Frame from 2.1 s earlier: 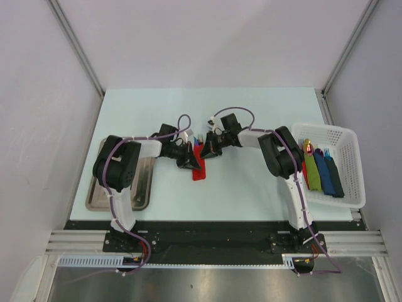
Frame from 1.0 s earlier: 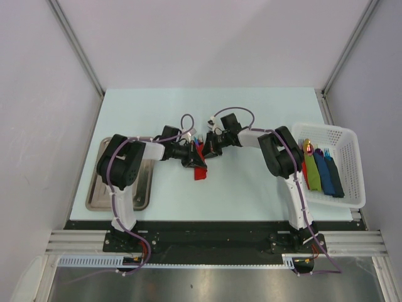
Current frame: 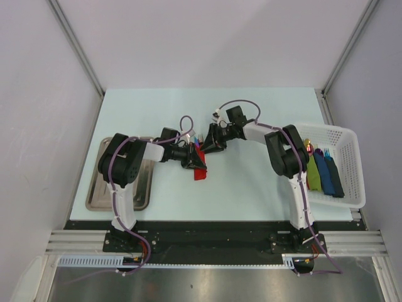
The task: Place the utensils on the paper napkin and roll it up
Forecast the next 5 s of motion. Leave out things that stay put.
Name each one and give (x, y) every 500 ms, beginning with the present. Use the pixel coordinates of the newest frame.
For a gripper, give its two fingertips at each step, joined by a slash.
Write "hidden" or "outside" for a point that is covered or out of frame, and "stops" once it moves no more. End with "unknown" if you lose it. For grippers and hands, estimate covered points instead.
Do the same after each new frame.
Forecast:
robot's left gripper: (206, 169)/(206, 168) (206, 169)/(207, 168) (200, 160)/(204, 158) (201, 167)/(202, 166) (203, 171)/(203, 171) (203, 171)/(203, 171) (203, 171)/(203, 171) (203, 171)/(203, 171) (203, 171)/(204, 171) (207, 171)/(208, 170) (208, 180)/(209, 178)
robot's right gripper: (200, 150)/(204, 153) (201, 156)/(202, 156) (204, 157)/(204, 157) (204, 157)/(204, 157) (202, 151)/(209, 153) (202, 152)/(205, 151) (209, 146)/(212, 146) (199, 152)/(201, 153) (206, 164)/(208, 164) stops

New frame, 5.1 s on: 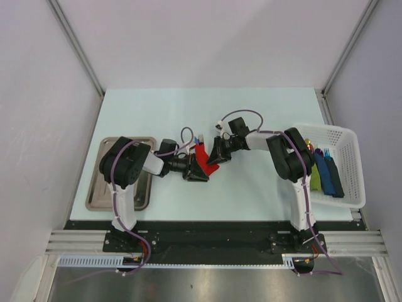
red napkin roll with utensils: (203, 160) (203, 160) (203, 160) (203, 160) (203, 160) (203, 160) (203, 160) (203, 160) (203, 159) (202, 153) (203, 148)
robot's left gripper: (208, 180)/(209, 178) (208, 173)/(210, 172) (205, 177)/(207, 176) (204, 174)/(205, 173) (204, 174)/(205, 173) (204, 174)/(204, 173) (204, 174)/(204, 173) (202, 171)/(204, 170) (185, 144)/(193, 142) (178, 141)/(189, 139) (163, 119)/(178, 125)
robot's right gripper: (207, 164)/(208, 165) (207, 164)/(208, 165) (207, 164)/(208, 164) (207, 164)/(208, 164) (203, 149)/(207, 149) (202, 150)/(206, 150) (202, 152)/(204, 153) (203, 153)/(203, 153) (202, 151)/(202, 151) (200, 144)/(200, 144) (197, 128)/(197, 128)

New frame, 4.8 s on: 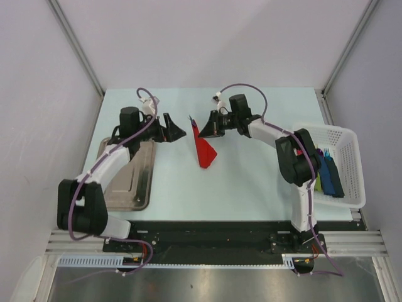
red napkin roll with utensils: (203, 146) (202, 149) (202, 153) (200, 158) (197, 159) (196, 160) (196, 157) (194, 150) (194, 146) (196, 137) (195, 127)
robot's left gripper: (172, 132)/(185, 133) (164, 118)/(178, 133) (177, 132)/(182, 150) (191, 141)/(191, 157) (195, 151)/(194, 163) (195, 157)/(195, 157) (196, 153)/(196, 153) (198, 147)/(198, 147) (204, 146)/(204, 146) (203, 134)/(203, 134) (196, 121)/(196, 121)
robot's right gripper: (199, 137)/(199, 137) (195, 124)/(195, 124) (198, 133)/(198, 133) (192, 151)/(192, 151) (189, 152)/(189, 152) (188, 154)/(188, 151) (214, 155)/(217, 138) (215, 155)/(215, 155) (202, 153)/(202, 153) (204, 143)/(205, 141) (221, 120)/(229, 106)

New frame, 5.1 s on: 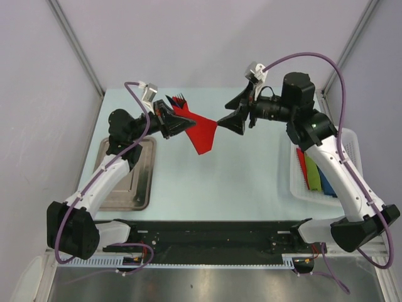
red napkin roll with utensils: (195, 125) (193, 125) (194, 130) (194, 127) (192, 124) (192, 113) (192, 107) (191, 107) (191, 105) (192, 104) (193, 103)
robot's left gripper: (196, 121)/(196, 121) (197, 122)/(197, 122) (200, 126)/(200, 126) (199, 123)/(199, 123) (197, 118)/(197, 122) (181, 117)/(185, 129) (191, 120)/(194, 132) (196, 122)/(197, 126) (196, 121)/(197, 126) (197, 123)/(197, 123) (199, 122)/(199, 122)
robot's right gripper: (217, 122)/(225, 107) (199, 143)/(203, 127) (196, 143)/(198, 129) (192, 144)/(193, 135) (190, 135)/(190, 135) (190, 120)/(191, 120) (188, 119)/(188, 119) (187, 119)/(187, 119) (187, 116)/(187, 116) (187, 116)/(187, 114) (198, 110)/(201, 101)

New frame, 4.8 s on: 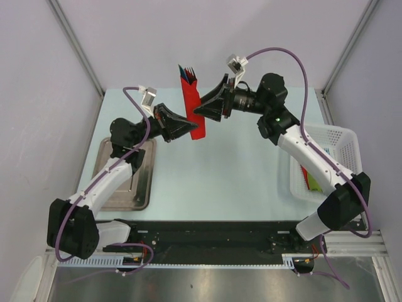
red napkin roll with utensils: (193, 104) (194, 100) (196, 100) (208, 103) (267, 118) (295, 140) (303, 166) stops
robot's left gripper: (198, 123)/(198, 123) (199, 119)/(199, 119) (201, 119)/(201, 119) (202, 116)/(204, 127) (200, 122)/(205, 137) (204, 126)/(209, 141) (203, 126)/(208, 141) (198, 126)/(204, 139) (197, 125)/(203, 137) (196, 122)/(203, 134) (186, 108)/(198, 112)
robot's right gripper: (194, 110)/(196, 103) (197, 116)/(200, 110) (196, 113)/(196, 111) (204, 112)/(204, 112) (263, 126)/(263, 126) (313, 152)/(313, 152) (303, 173)/(303, 173) (301, 176)/(301, 176) (297, 174)/(303, 176) (300, 171)/(311, 175) (295, 136)/(313, 138)

